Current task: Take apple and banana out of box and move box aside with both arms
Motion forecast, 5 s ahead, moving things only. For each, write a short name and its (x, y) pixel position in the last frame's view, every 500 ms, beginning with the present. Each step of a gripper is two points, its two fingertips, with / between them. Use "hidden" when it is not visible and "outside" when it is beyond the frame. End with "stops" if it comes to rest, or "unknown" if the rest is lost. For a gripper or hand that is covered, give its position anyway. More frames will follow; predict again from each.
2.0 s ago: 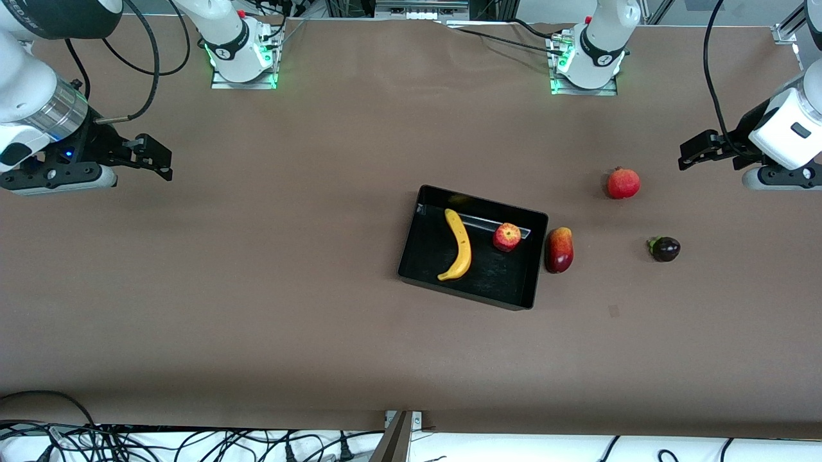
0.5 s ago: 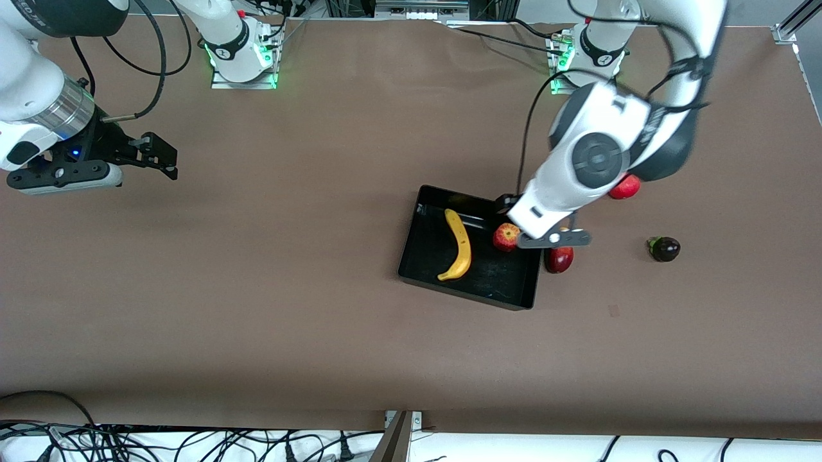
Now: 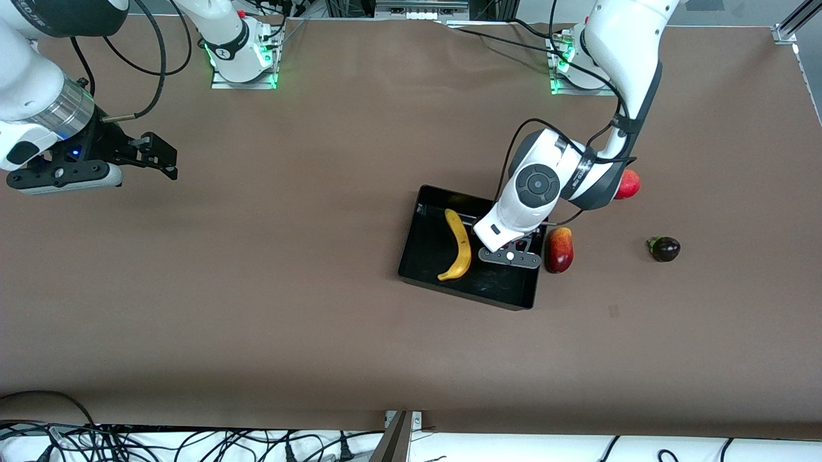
robot's left gripper: (483, 235)/(518, 240) (488, 232)/(521, 238) (493, 234)/(517, 238) (529, 213)/(557, 216) (574, 205)/(600, 210) (569, 199)/(597, 204) (563, 205)/(601, 215) (454, 212)/(488, 224) (439, 222)/(470, 234) (447, 230)/(461, 235) (461, 230)/(475, 233)

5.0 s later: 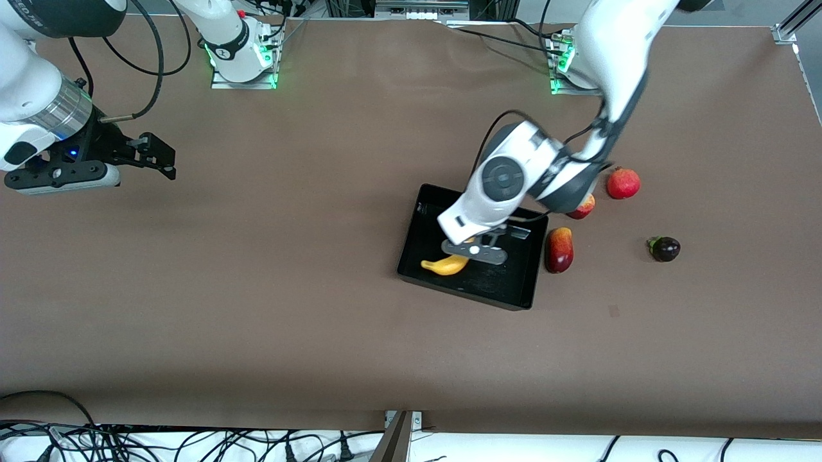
yellow banana: (459, 252) (580, 246) (630, 263) stops
robot's left gripper: (462, 229)/(477, 232) (573, 222)/(589, 220) (635, 245)/(650, 243) (617, 253)/(640, 251) (623, 250)/(663, 250) (669, 214)/(720, 214) (684, 177)/(735, 174) (680, 177)/(731, 175) (680, 176)/(731, 175) stops

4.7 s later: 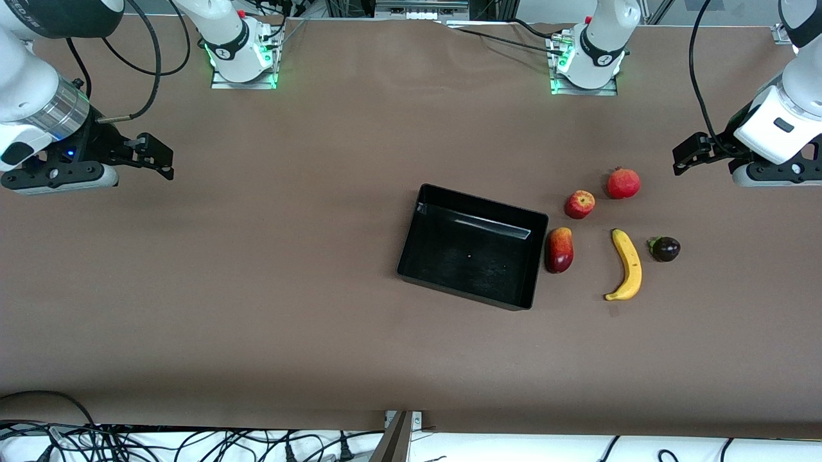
black rectangular box: (473, 246) (473, 246) (473, 246) (473, 246) (473, 246) (473, 246) (451, 253) (388, 258) (333, 264) (288, 269) (249, 275)
robot's right gripper: (119, 182)/(169, 176) (144, 181)/(194, 172) (219, 179)/(262, 174) (345, 188)/(382, 195) (393, 205)/(425, 215) (402, 216)/(424, 223) (395, 230)/(396, 231) (321, 247)/(323, 247) (219, 266)/(221, 266) (186, 266)/(188, 266) (187, 271)/(197, 271)

